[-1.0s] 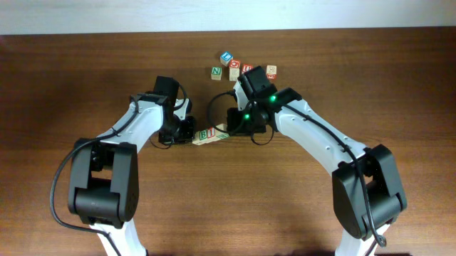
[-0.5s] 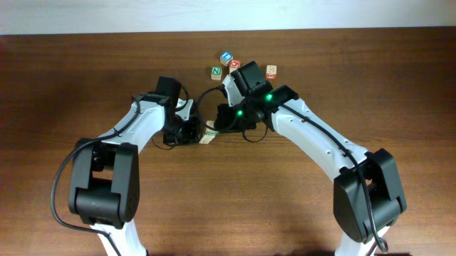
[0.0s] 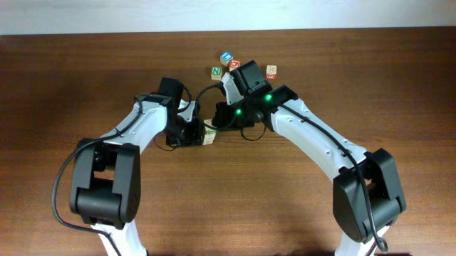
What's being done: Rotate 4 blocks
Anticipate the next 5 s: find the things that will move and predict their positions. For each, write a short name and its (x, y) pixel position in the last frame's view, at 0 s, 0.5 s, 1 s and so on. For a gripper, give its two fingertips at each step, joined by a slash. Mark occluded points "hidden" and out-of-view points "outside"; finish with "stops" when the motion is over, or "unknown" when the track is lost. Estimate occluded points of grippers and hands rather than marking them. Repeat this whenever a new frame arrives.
robot's left gripper: (202, 143)/(202, 143) (184, 141)/(184, 141) (182, 131)/(182, 131) (110, 87)/(148, 82) (85, 100)/(137, 94) (85, 100)/(137, 95) (85, 100)/(137, 95) (85, 100)/(137, 95) (84, 100)/(136, 95) (73, 125)/(122, 117) (109, 154)/(151, 155)
robot's right gripper: (213, 124)/(213, 124) (211, 124)/(211, 124) (225, 107)/(225, 107) (282, 79)/(309, 75) (330, 135)/(378, 118) (341, 120)/(389, 110) (311, 158)/(348, 148) (309, 162)/(345, 152) stops

